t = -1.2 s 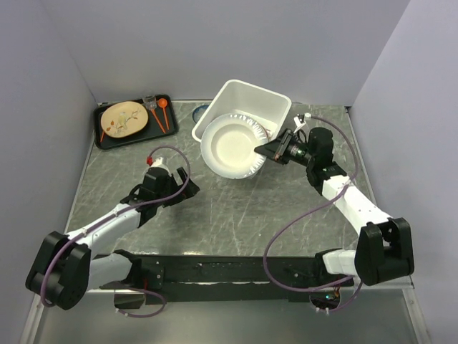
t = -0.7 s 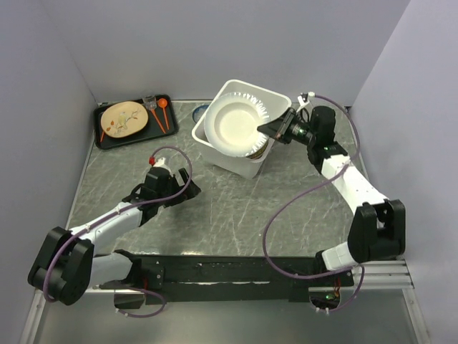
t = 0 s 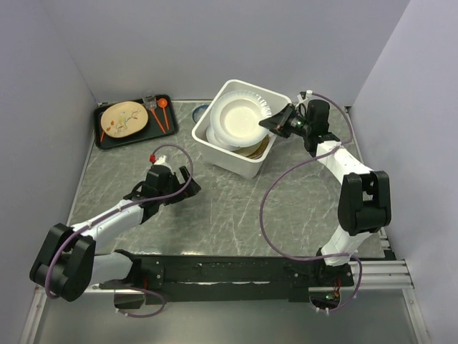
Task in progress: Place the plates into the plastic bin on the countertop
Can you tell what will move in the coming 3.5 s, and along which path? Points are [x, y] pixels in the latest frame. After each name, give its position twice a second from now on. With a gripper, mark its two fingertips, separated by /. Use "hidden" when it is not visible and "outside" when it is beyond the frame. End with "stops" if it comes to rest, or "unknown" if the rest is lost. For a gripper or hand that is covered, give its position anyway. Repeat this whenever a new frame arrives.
white paper plate: [241, 118] [242, 118] [241, 117] [236, 121] [235, 122] [234, 126] stops
robot's right gripper: [261, 123]/[261, 123] [262, 122]/[262, 122] [259, 122]/[259, 122] [254, 125]/[255, 125] [254, 123]/[255, 125] [256, 111]/[264, 120] [262, 102]/[274, 111] [279, 129]/[299, 137]

